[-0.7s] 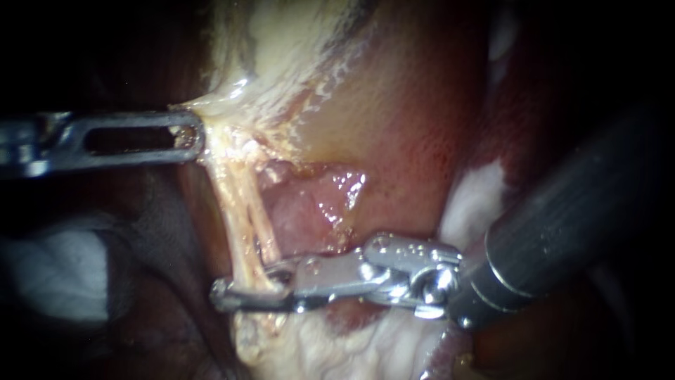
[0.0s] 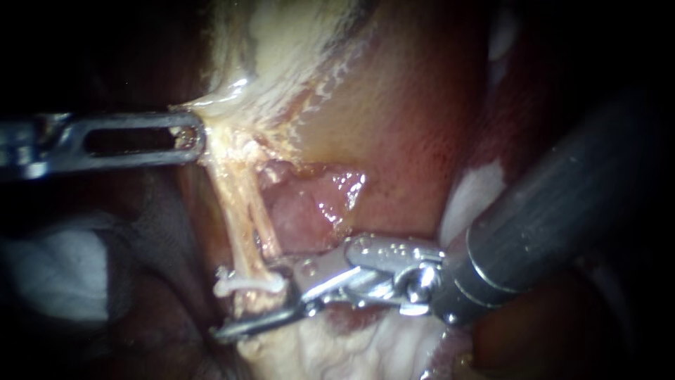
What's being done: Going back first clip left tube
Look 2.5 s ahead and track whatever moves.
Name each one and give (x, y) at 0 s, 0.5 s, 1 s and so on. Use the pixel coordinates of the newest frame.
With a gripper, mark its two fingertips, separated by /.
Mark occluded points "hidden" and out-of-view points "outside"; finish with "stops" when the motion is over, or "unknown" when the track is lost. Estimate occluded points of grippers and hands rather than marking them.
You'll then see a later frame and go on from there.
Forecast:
left gripper: (205, 140)/(200, 133) (205, 141)/(201, 133) (206, 141)/(201, 134) (206, 142)/(202, 135) (207, 142)/(202, 135) (218, 149)/(213, 140)
right gripper: (221, 272)/(213, 336) (226, 263)/(223, 329) (231, 253)/(233, 323) (301, 232)/(309, 309) (388, 207)/(402, 292) (420, 191)/(432, 280)

